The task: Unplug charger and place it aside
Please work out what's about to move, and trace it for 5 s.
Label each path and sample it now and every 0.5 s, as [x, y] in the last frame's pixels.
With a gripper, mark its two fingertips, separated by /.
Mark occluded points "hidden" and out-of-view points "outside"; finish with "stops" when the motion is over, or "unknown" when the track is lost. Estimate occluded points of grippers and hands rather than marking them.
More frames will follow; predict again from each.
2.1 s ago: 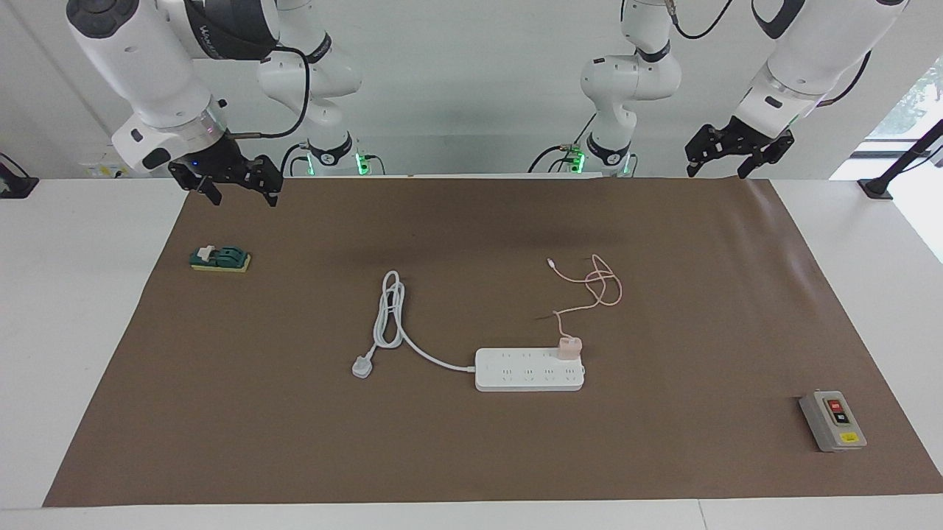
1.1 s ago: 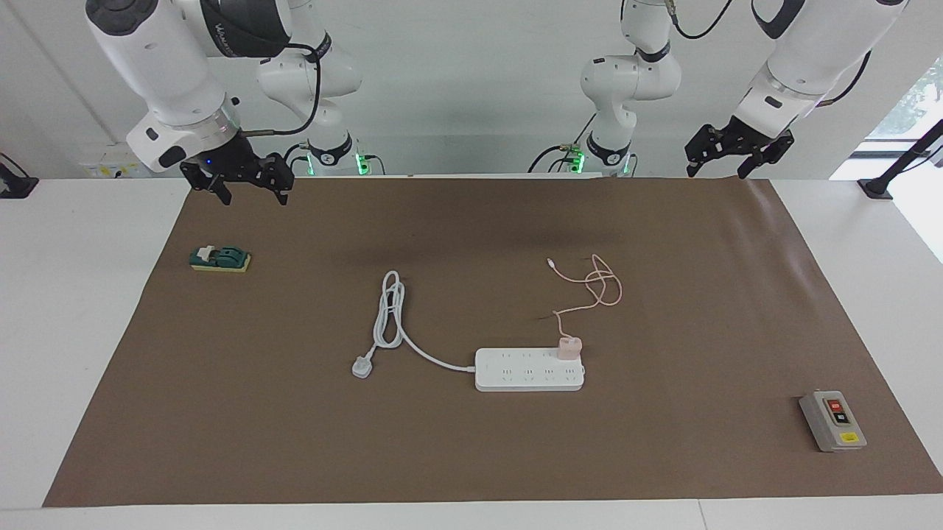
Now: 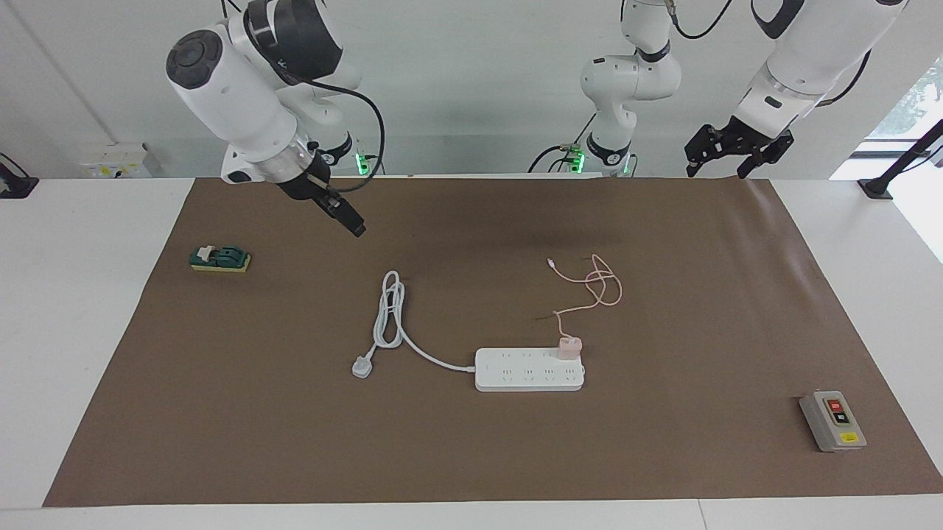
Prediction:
robot's left gripper: [693, 173]/[740, 173] [694, 184]/[731, 168] [668, 231]/[685, 198] [638, 318]/[637, 276] [598, 349]/[591, 307] [584, 358]/[577, 318] [583, 360]/[576, 321] [574, 355]/[569, 317] [571, 354]/[567, 317] [572, 357]/[568, 319] [573, 363]/[568, 326]
robot's right gripper: [332, 208]/[361, 232] [392, 232]/[409, 266] [428, 258]/[437, 296] [452, 289]/[458, 326] [460, 306]/[464, 342] [460, 316]/[467, 353] [462, 328]/[473, 364] [469, 335]/[480, 371] [478, 341]/[484, 378] [482, 346]/[487, 384] [482, 350]/[488, 388]

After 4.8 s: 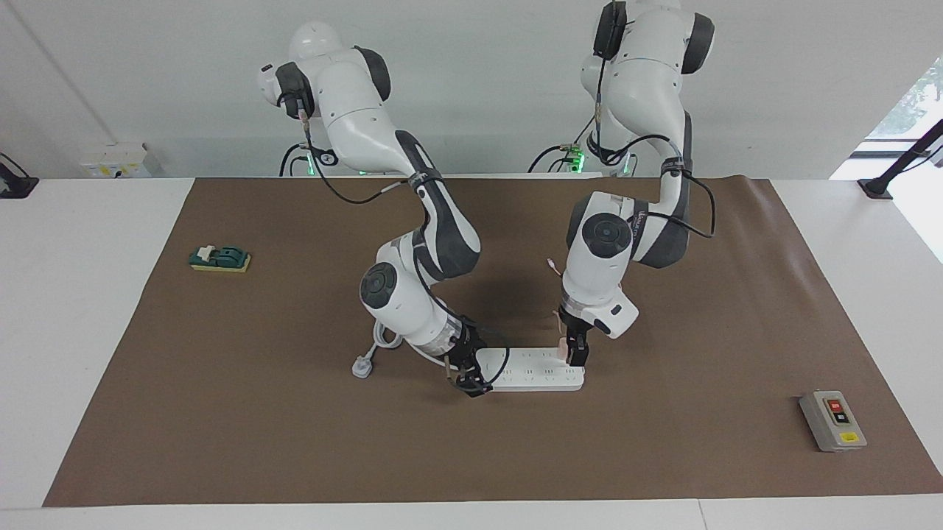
pink charger with cable: [570, 347] [570, 347] [570, 347] [570, 347] [570, 347] [570, 347] [584, 329] [599, 321] [631, 307] [656, 292] [663, 279]
robot's left gripper: [573, 361]/[569, 323] [573, 362]/[570, 330] [575, 358]/[574, 345] [575, 358]/[574, 346] [575, 358]/[574, 346] [576, 358]/[575, 345] [593, 338]/[593, 325] [608, 331]/[610, 318] [628, 315]/[635, 305] [657, 297]/[668, 290] [657, 283]/[668, 281]
robot's right gripper: [482, 350]/[487, 388] [482, 350]/[488, 388] [482, 351]/[488, 389] [483, 351]/[487, 387] [483, 351]/[487, 387] [483, 351]/[487, 387] [483, 351]/[487, 387] [477, 351]/[482, 390] [468, 341]/[477, 379] [409, 308]/[432, 341] [315, 257]/[356, 277]

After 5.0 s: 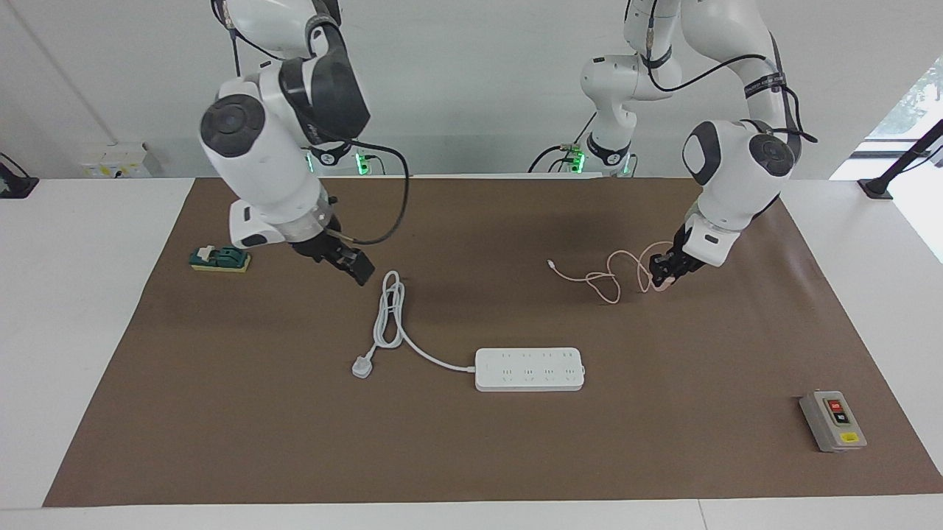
pink charger with cable: [663, 280] [656, 272] [651, 266] [655, 263] stops
robot's left gripper: [657, 284]/[669, 281] [643, 276]/[654, 274] [644, 269]/[655, 268] [647, 267]/[674, 265] [681, 252]/[716, 249] [709, 231]/[749, 224] [730, 195]/[772, 187] [733, 188]/[777, 181] [711, 195]/[756, 191] stops
robot's right gripper: [321, 259]/[361, 279] [261, 213]/[311, 220] [246, 190]/[298, 194] [230, 198]/[282, 202] [220, 199]/[271, 204] [219, 204]/[270, 209] [211, 206]/[263, 209] [206, 206]/[257, 210] [199, 212]/[253, 213] [190, 214]/[243, 215] [187, 213]/[239, 215]

